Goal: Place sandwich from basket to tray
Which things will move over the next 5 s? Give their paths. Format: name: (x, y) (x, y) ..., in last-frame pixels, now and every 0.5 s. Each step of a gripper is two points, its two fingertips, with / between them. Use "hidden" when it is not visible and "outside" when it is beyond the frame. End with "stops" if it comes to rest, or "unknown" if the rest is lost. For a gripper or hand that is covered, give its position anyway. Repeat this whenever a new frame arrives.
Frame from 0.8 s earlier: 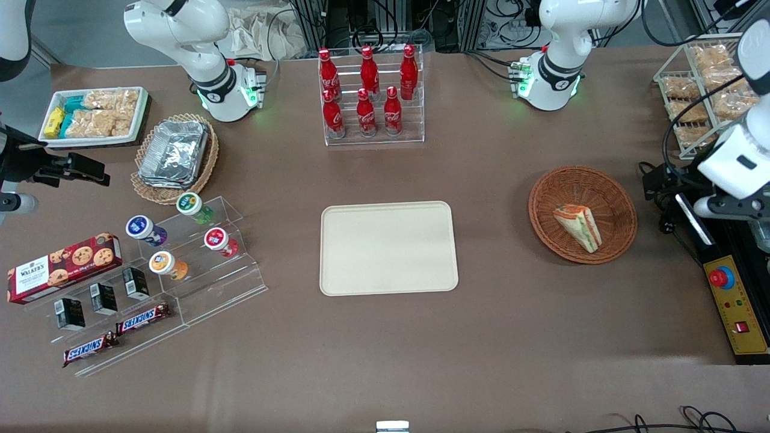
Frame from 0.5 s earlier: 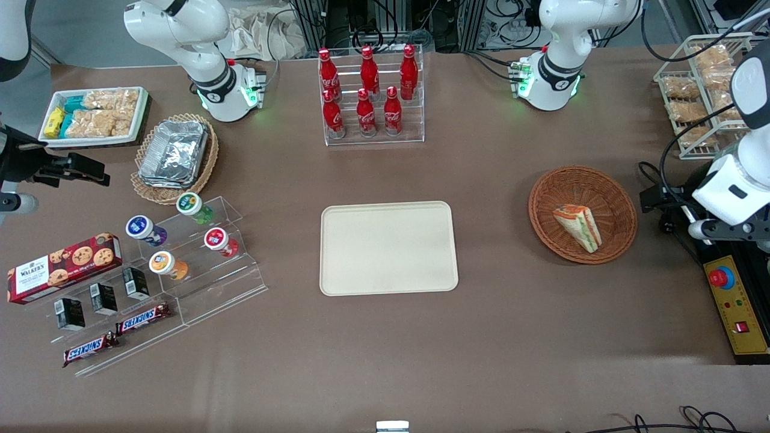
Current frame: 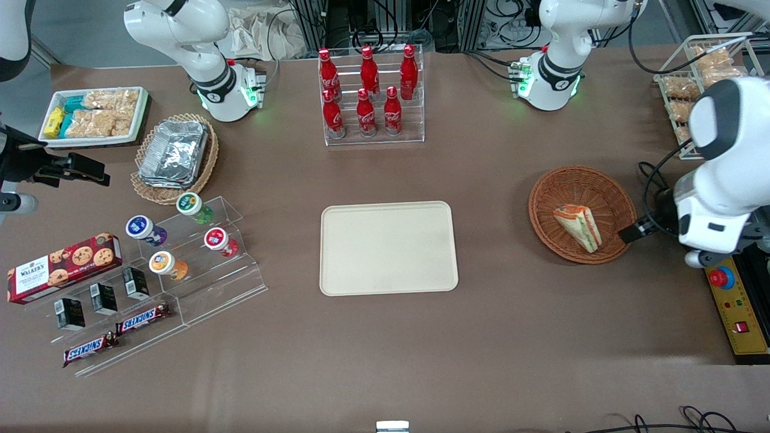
wrapped triangular sandwich: (579, 226) (579, 226) (579, 226) (579, 226) (585, 227) (555, 227) (526, 227) (496, 229) (463, 242) (439, 252) (438, 252)
gripper: (623, 238)/(658, 218) (577, 244)/(595, 216) (575, 232)/(594, 206) (572, 234)/(586, 215) (585, 231)/(592, 222) (609, 216)/(615, 211) (571, 208)/(577, 205) (486, 226)/(492, 224) (445, 244)/(450, 243) (435, 246)/(440, 245) (426, 249)/(444, 246)

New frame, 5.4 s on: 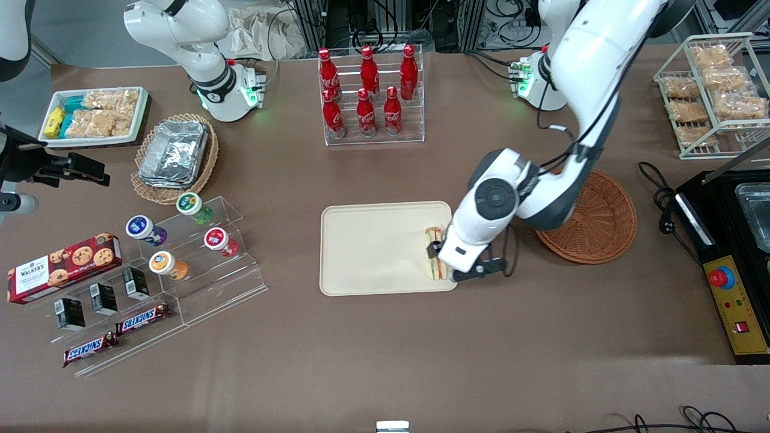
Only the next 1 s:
gripper: (440, 257)/(473, 248) (546, 248)/(583, 234) (611, 226)/(651, 221)

